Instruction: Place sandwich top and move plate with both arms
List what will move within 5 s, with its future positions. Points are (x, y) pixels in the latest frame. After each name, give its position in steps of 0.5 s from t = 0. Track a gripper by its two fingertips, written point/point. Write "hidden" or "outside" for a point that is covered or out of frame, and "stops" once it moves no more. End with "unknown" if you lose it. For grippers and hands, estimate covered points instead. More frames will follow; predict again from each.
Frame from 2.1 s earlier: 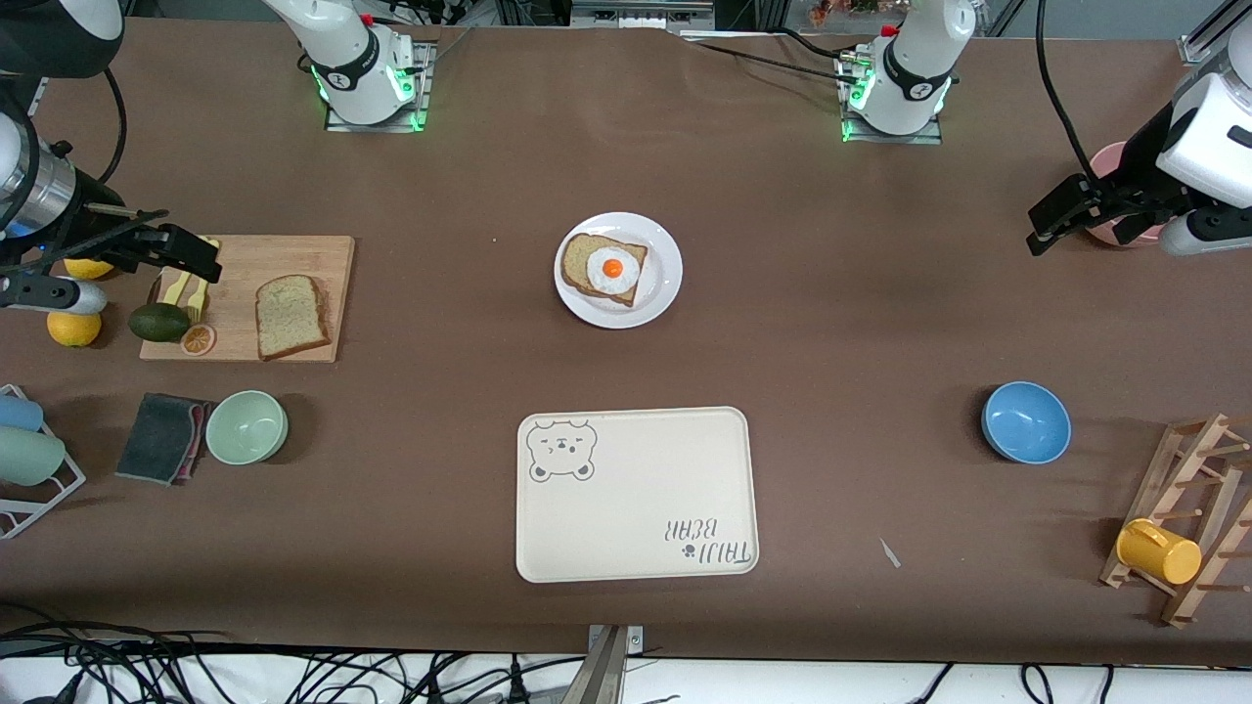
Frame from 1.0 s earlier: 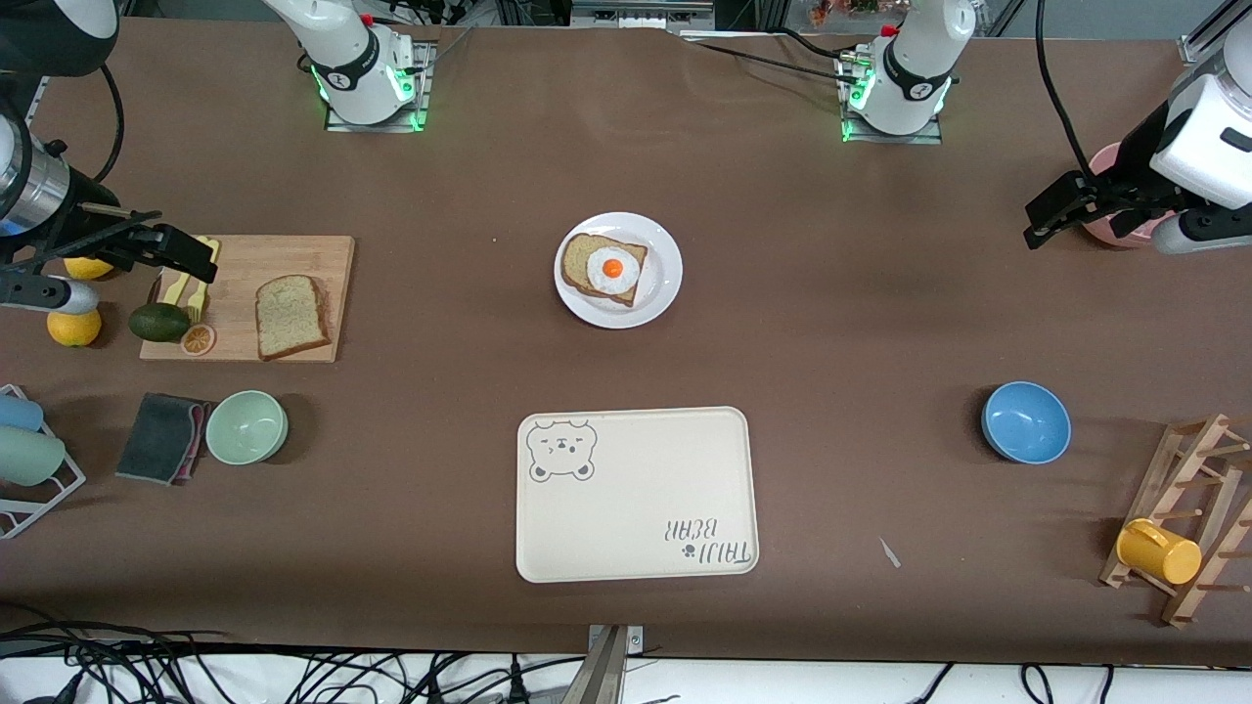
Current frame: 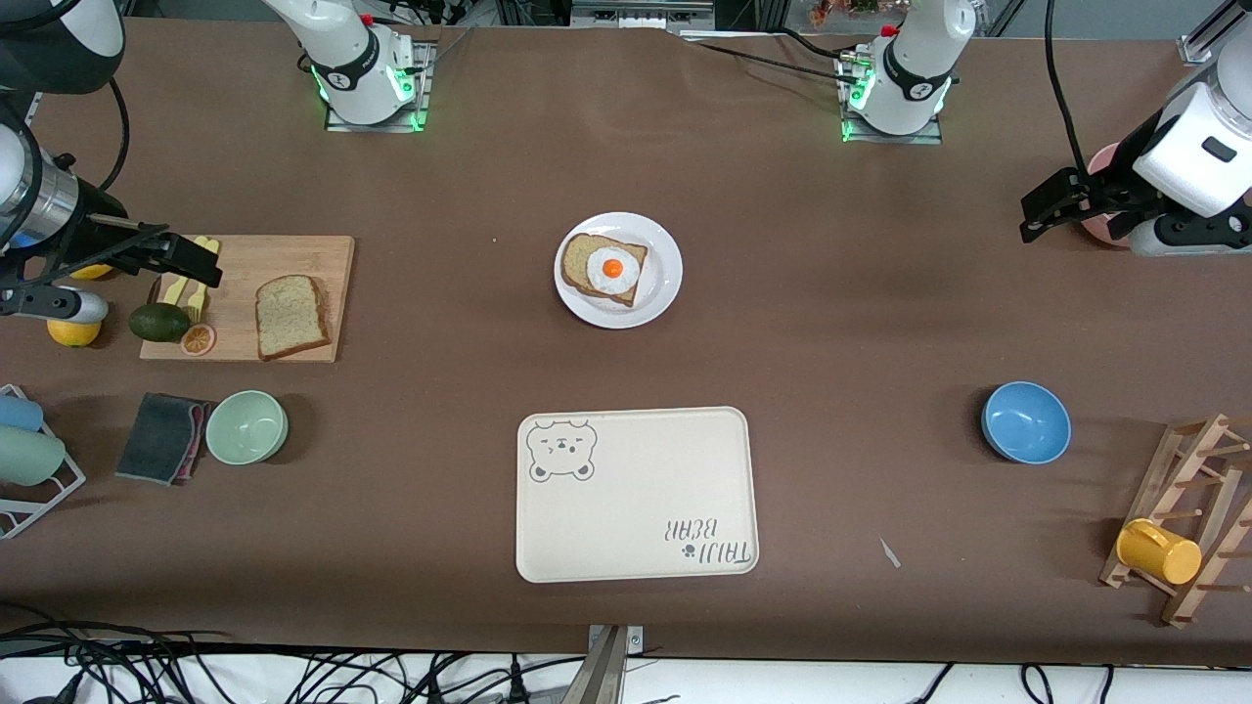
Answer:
robot's left gripper: (1025, 234)/(1106, 232) (1031, 232)/(1112, 230) (1017, 236)/(1095, 235) (1012, 241)/(1089, 240) stops
robot's right gripper: (142, 268)/(215, 279) (192, 302)/(258, 311) (273, 314)/(330, 318) (299, 312)/(354, 311) (303, 313)/(355, 309) (296, 318)/(339, 313) (301, 326)/(341, 320) (300, 328)/(328, 324) (308, 327)/(315, 326) (305, 326)/(312, 325) (308, 335)/(315, 334)

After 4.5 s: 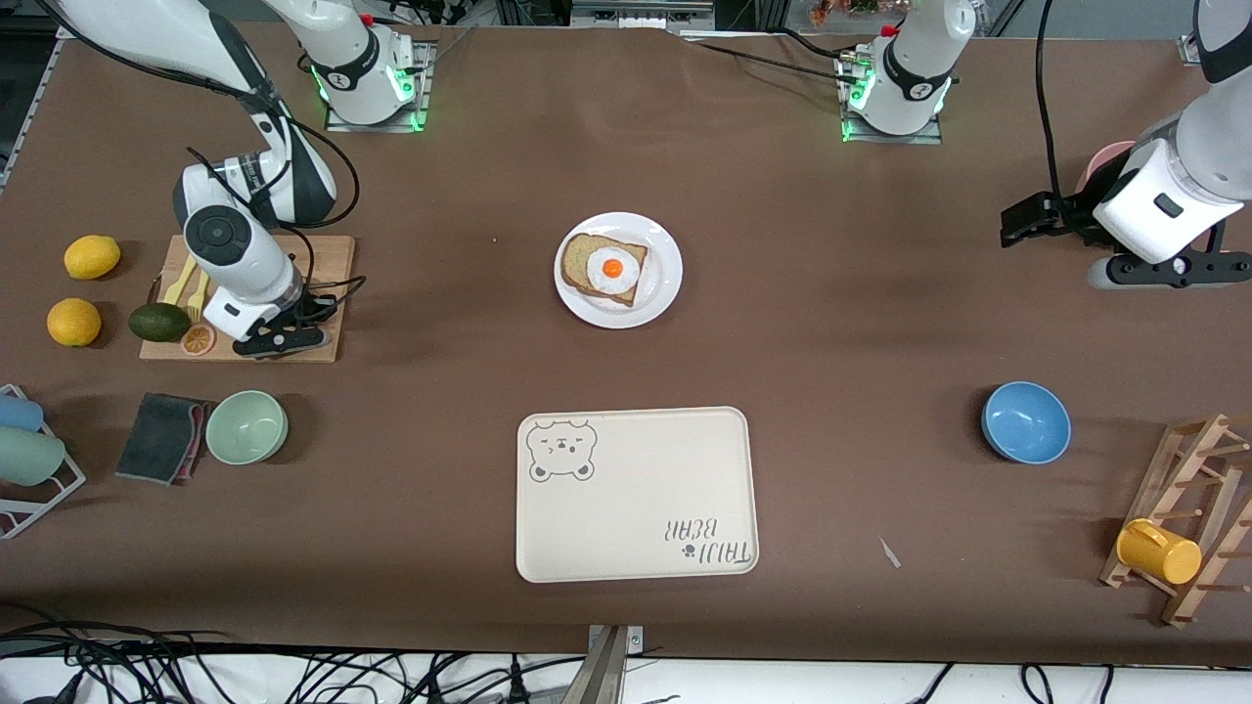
plain bread slice: (291, 317) hidden hidden hidden hidden (610, 260) stops
robot's left gripper: (1005, 238)/(1082, 237) (1004, 240)/(1080, 239) (1007, 246)/(1082, 244) (1014, 247)/(1089, 244) (1028, 250)/(1101, 245) (1024, 259)/(1096, 253) (1020, 263)/(1092, 257) (1014, 262)/(1086, 258) stops
robot's right gripper: (305, 326)/(312, 325) (308, 335)/(315, 334) (417, 340)/(424, 339) (566, 315)/(573, 315) (622, 282)/(629, 283) (626, 271)/(632, 272) (624, 273)/(630, 274) (617, 276)/(650, 284) (549, 321)/(605, 338) (453, 329)/(512, 350) (310, 325)/(375, 349)

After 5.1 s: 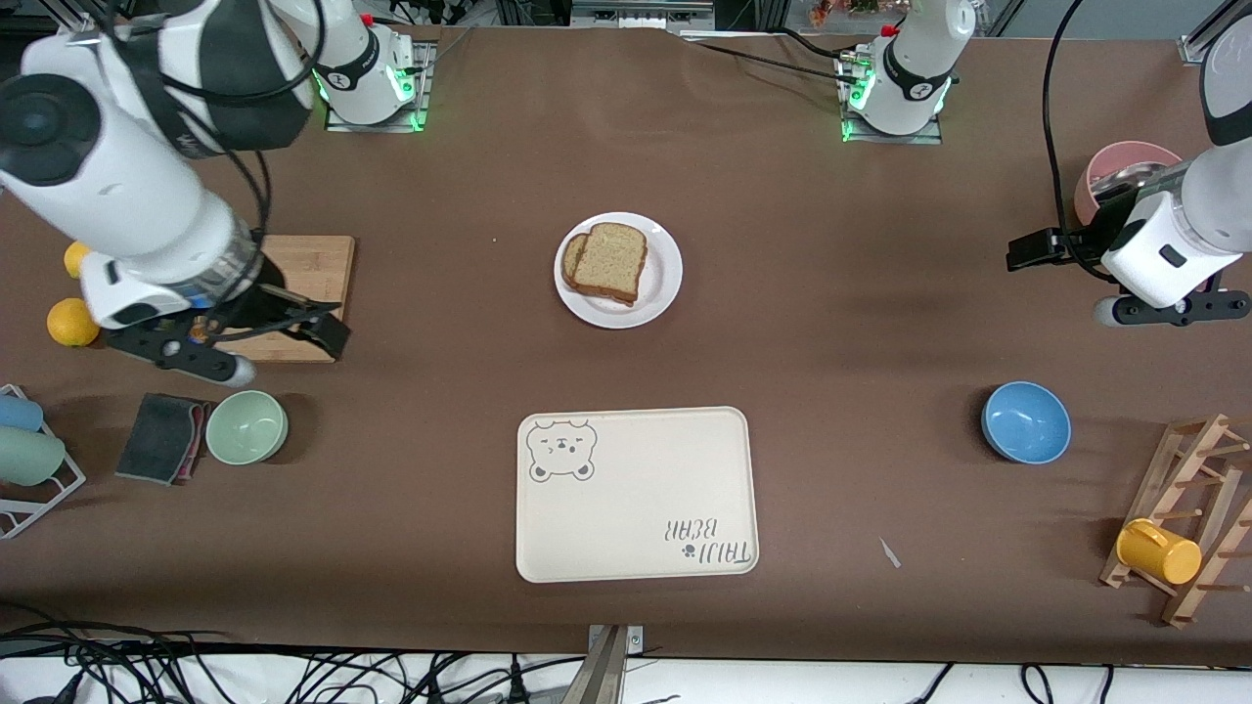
robot's left gripper: (1011, 262)/(1083, 258) (1011, 262)/(1085, 259) (1015, 263)/(1088, 259) (1000, 287)/(1070, 283) (944, 337)/(1003, 328) (871, 357)/(915, 345) (800, 327)/(834, 322) (751, 309)/(782, 308) (714, 301)/(745, 299) (695, 287)/(726, 287) (661, 270)/(692, 271)
robot's right gripper: (272, 327)/(340, 349) (150, 304)/(227, 322) (110, 277)/(184, 298) (131, 273)/(203, 290) (120, 277)/(187, 291) (140, 261)/(208, 272) (149, 259)/(224, 268) (178, 254)/(252, 269) (167, 255)/(241, 270) (158, 253)/(233, 267) (167, 274)/(241, 287)

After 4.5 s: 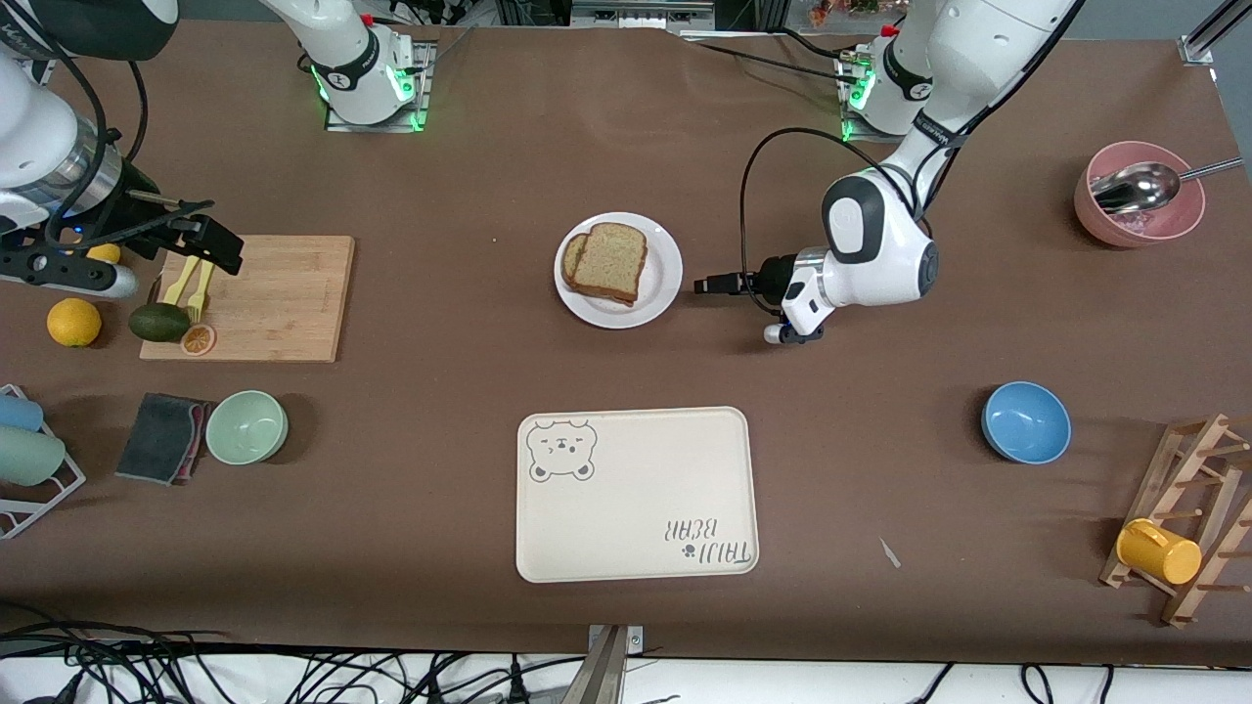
plain bread slice: (610, 260) (610, 260) (610, 260) (610, 260) (609, 260) (608, 276) (620, 331) (632, 385) (637, 433) (632, 473) (632, 485)
white round plate: (618, 270) (618, 270) (618, 270) (618, 270) (617, 270) (617, 284) (629, 336) (641, 388) (645, 434) (638, 471) (638, 484)
bread slice with egg topping: (603, 270) (603, 270) (603, 270) (603, 270) (601, 270) (599, 284) (610, 339) (620, 393) (624, 440) (620, 479) (620, 490)
robot's left gripper: (695, 287)/(726, 287) (661, 270)/(692, 271) (651, 273)/(680, 276) (652, 274)/(674, 278) (660, 273)/(666, 274) (659, 272)/(662, 273) (664, 309)/(665, 309) (686, 365)/(687, 365) (699, 426)/(701, 426) (679, 451)/(680, 451) (680, 464)/(692, 459)
robot's right gripper: (158, 253)/(233, 267) (167, 273)/(241, 287) (173, 284)/(246, 297) (158, 290)/(232, 300) (165, 286)/(234, 293) (158, 283)/(228, 291) (148, 281)/(220, 288) (147, 279)/(219, 287) (117, 268)/(189, 279) stops

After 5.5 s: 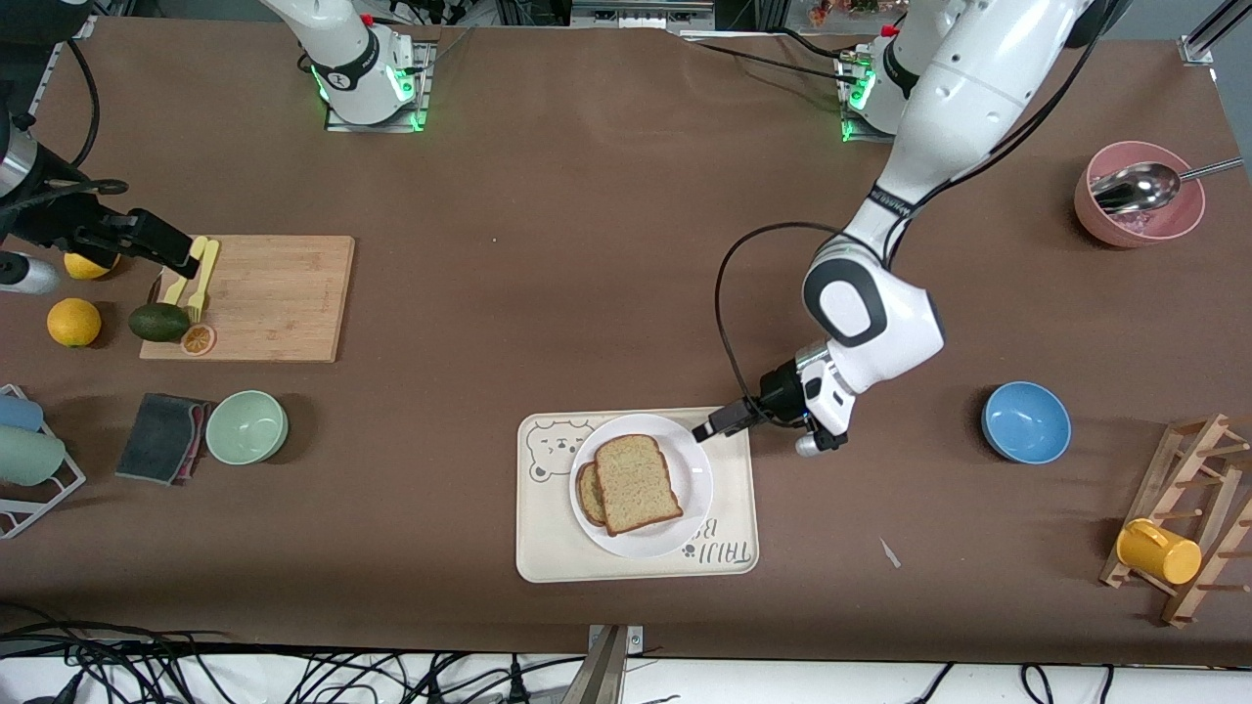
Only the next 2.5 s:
robot's left gripper: (695, 435)/(721, 431) (737, 375)/(771, 380) (850, 324)/(895, 340) (946, 303)/(1007, 312) (1089, 254)/(1168, 251) (1114, 227)/(1196, 221)

